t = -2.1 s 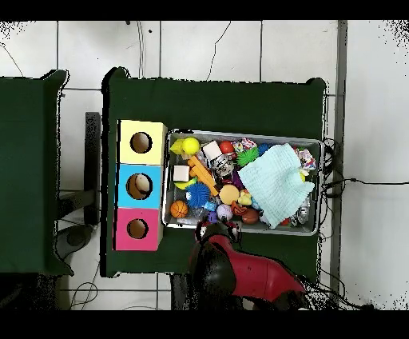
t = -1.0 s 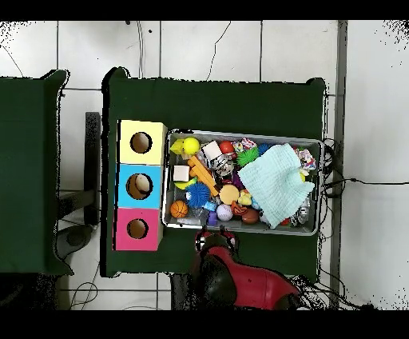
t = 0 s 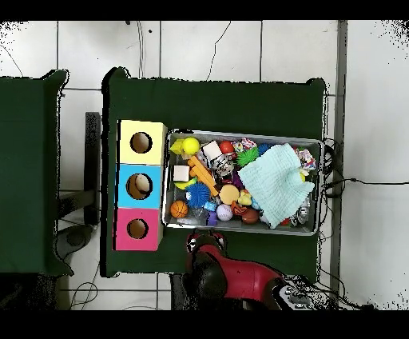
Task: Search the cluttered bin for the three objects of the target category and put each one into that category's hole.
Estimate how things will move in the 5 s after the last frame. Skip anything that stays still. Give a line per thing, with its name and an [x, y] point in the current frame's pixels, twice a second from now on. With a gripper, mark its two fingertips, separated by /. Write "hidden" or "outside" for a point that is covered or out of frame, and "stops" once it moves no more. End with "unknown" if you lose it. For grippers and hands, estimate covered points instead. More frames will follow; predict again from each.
gripper: [199, 230]/[211, 229] [199, 230]/[211, 229] [199, 230]/[211, 229] [199, 230]/[211, 229] [199, 229]/[211, 229] [199, 229]/[211, 229] [200, 229]/[212, 229] [203, 220]/[215, 220] [209, 200]/[221, 200] [214, 191]/[226, 191] [219, 188]/[231, 189]

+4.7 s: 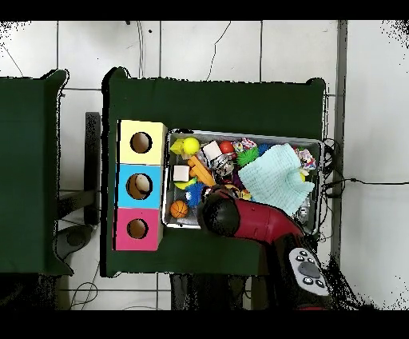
gripper: [215, 188]/[228, 189] [220, 189]/[232, 190] [218, 168]/[230, 167] [218, 180]/[230, 179] [216, 191]/[228, 190] [215, 188]/[227, 187] [216, 186]/[227, 186] [216, 187]/[227, 186] [216, 187]/[227, 187] [214, 188]/[225, 188] [213, 189]/[224, 189]

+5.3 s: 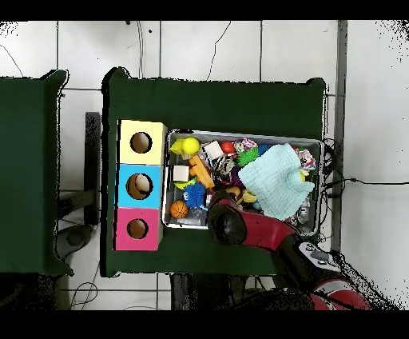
gripper: [211, 190]/[223, 190] [207, 193]/[218, 193] [203, 198]/[214, 199] [204, 198]/[215, 199] [204, 197]/[215, 197] [204, 196]/[215, 197] [204, 196]/[215, 197] [204, 196]/[215, 197] [204, 197]/[215, 198] [204, 200]/[215, 201] [204, 206]/[215, 208]

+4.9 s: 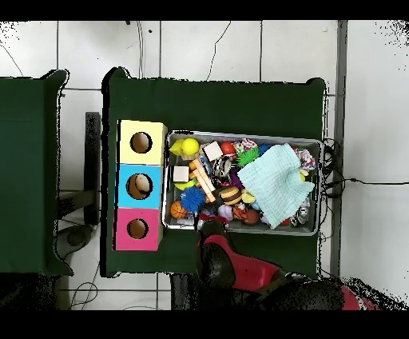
gripper: [203, 206]/[214, 207] [203, 208]/[215, 209] [203, 209]/[214, 210] [201, 206]/[212, 208] [200, 205]/[211, 206] [200, 204]/[211, 206] [205, 204]/[205, 204] [204, 204]/[206, 204] [196, 205]/[207, 206] [194, 208]/[206, 209] [192, 213]/[203, 214]

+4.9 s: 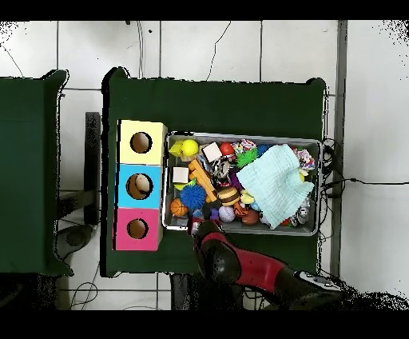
blue candy in clear wrapper: [196, 216] [195, 216] [194, 216] [193, 217] [193, 218] [193, 220] [191, 229] [182, 253] [176, 265] [175, 258] [170, 253]
gripper: [193, 213]/[204, 214] [189, 217]/[200, 217] [188, 216]/[198, 217] [188, 216]/[198, 216] [188, 216]/[198, 216] [189, 219]/[199, 219] [188, 233]/[194, 233] [180, 256]/[187, 256] [174, 268]/[181, 268] [174, 263]/[181, 263] [170, 257]/[177, 257]

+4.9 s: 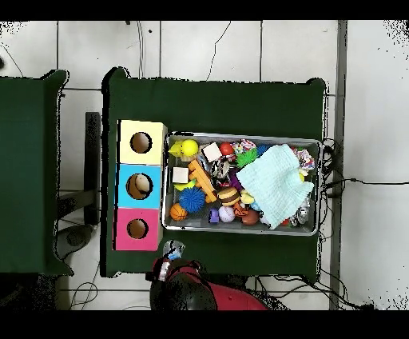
blue candy in clear wrapper: [172, 253] [156, 254] [144, 257] [141, 256] [139, 244] [137, 232] [140, 222] [139, 217] [134, 216] [134, 213] [127, 211]
gripper: [170, 257]/[178, 258] [153, 258]/[161, 258] [141, 262]/[149, 262] [138, 261]/[146, 261] [136, 251]/[144, 251] [132, 237]/[141, 238] [135, 225]/[143, 226] [134, 220]/[142, 222] [131, 219]/[139, 221] [129, 216]/[137, 218] [124, 213]/[132, 215]

